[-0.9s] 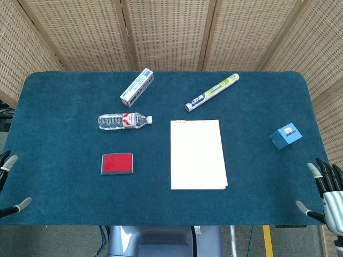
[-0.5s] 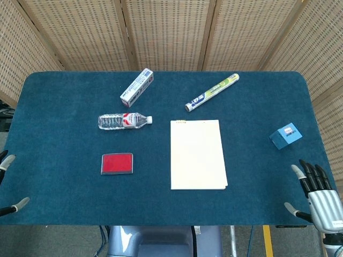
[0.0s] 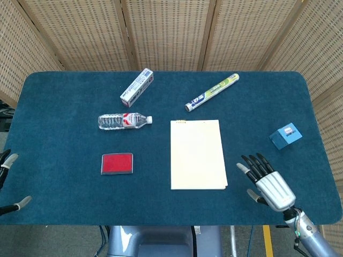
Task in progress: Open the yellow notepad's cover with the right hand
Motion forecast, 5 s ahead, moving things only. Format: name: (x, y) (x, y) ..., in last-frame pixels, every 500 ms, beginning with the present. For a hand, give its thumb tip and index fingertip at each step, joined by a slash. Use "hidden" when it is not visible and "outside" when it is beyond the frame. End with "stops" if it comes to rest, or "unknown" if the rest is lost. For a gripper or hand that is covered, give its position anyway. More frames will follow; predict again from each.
yellow notepad: (197, 155) (197, 155) (197, 155) (197, 155) (193, 150) (193, 149) (194, 154) (204, 170) (212, 172) (216, 157) (219, 145)
left hand: (31, 198)/(17, 155) (34, 197)/(23, 155) (35, 197)/(23, 155) (35, 196)/(24, 154) (36, 196)/(25, 154) (35, 195)/(23, 153) (34, 195)/(22, 153) (37, 195)/(26, 153) (39, 194)/(30, 152) (40, 190)/(31, 149) (42, 188)/(34, 147)
right hand: (248, 190)/(237, 164) (234, 189)/(219, 167) (228, 189)/(214, 168) (223, 189)/(209, 168) (220, 182)/(206, 160) (215, 176)/(199, 152) (214, 178)/(204, 162) (227, 187)/(219, 175) (238, 170)/(236, 157) (248, 134)/(254, 121) (260, 115)/(272, 97)

